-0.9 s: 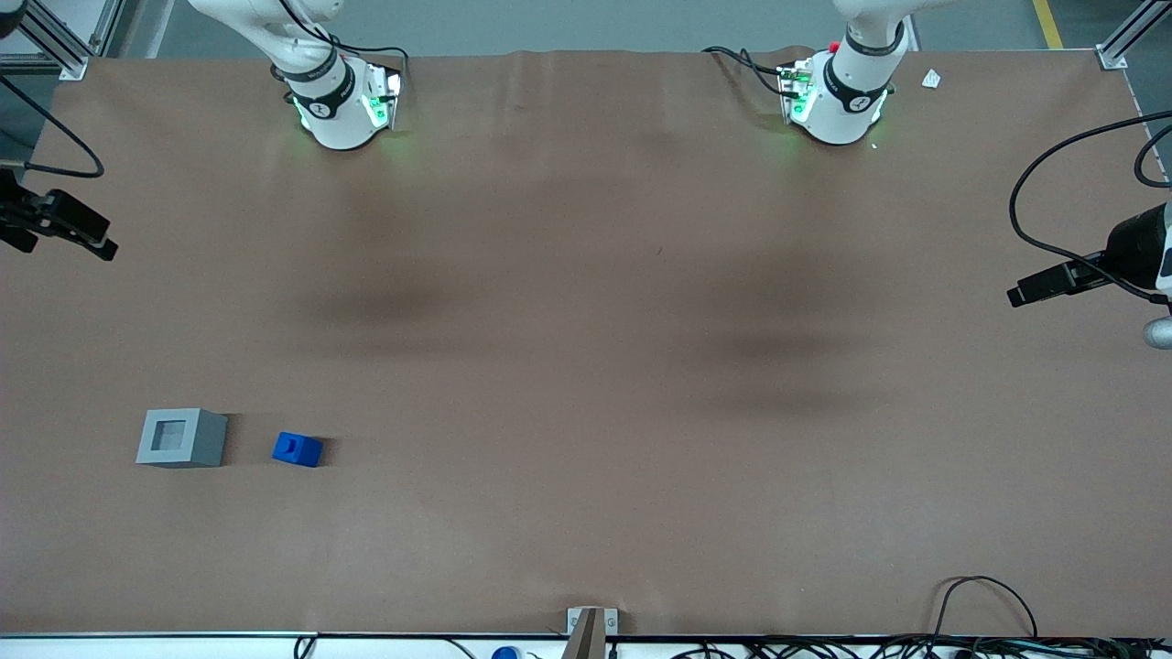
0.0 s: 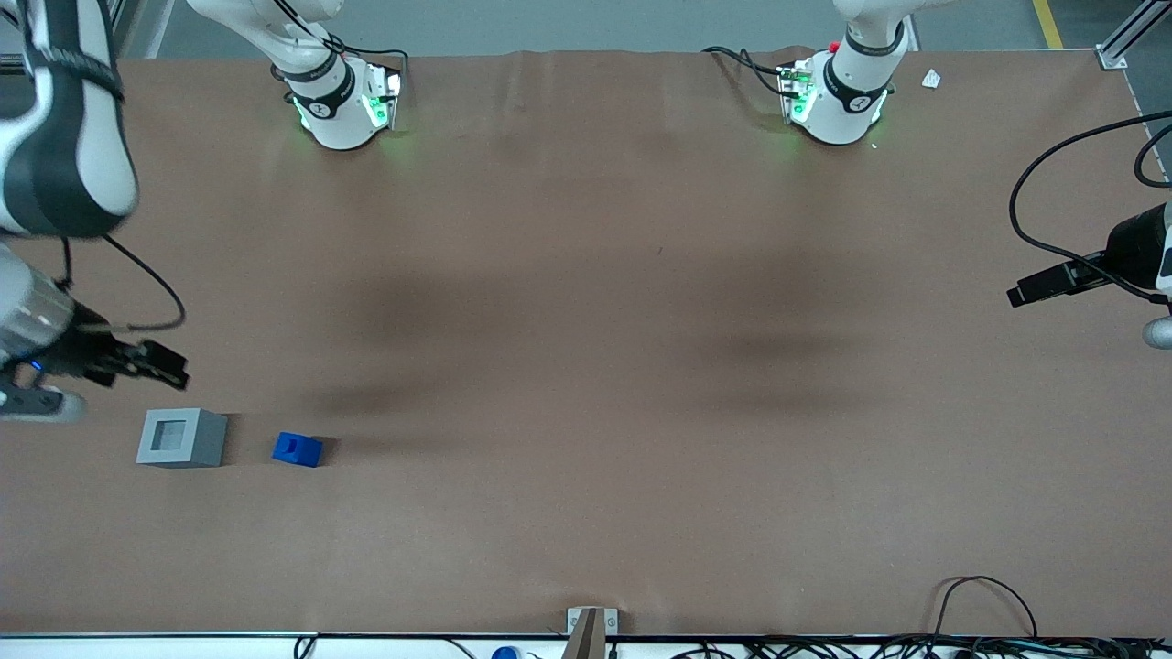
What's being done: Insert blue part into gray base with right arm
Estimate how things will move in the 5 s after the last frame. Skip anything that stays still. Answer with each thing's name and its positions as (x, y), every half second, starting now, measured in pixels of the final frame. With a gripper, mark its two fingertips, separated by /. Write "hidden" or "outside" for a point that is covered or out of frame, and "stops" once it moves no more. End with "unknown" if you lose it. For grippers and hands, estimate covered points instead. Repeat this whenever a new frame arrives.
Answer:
blue block: (297, 449) (297, 449) (297, 449) (296, 449) (295, 450) (290, 449) (275, 443) (225, 436) (146, 436) (143, 435) (152, 429)
gripper: (118, 381)/(184, 384) (208, 460)/(263, 463) (254, 470)/(302, 475) (249, 457)/(295, 464) (261, 448)/(305, 457) (273, 444)/(315, 454) (284, 447)/(307, 453) (215, 434)/(244, 438) (117, 441)/(148, 440) (132, 441)/(162, 439) (143, 429)/(170, 429)

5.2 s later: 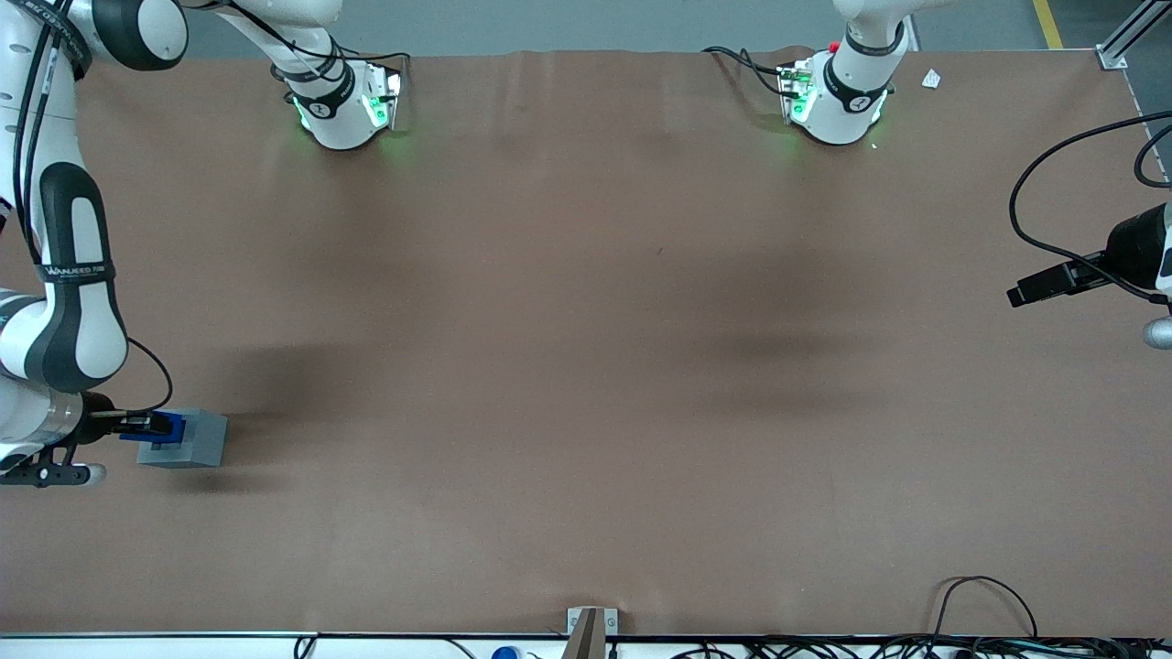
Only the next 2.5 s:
gripper: (143, 429)/(170, 429) (147, 431)/(175, 431) (150, 436)/(177, 436) (148, 437)/(183, 437) (81, 430)/(141, 429) (13, 314)/(88, 317)

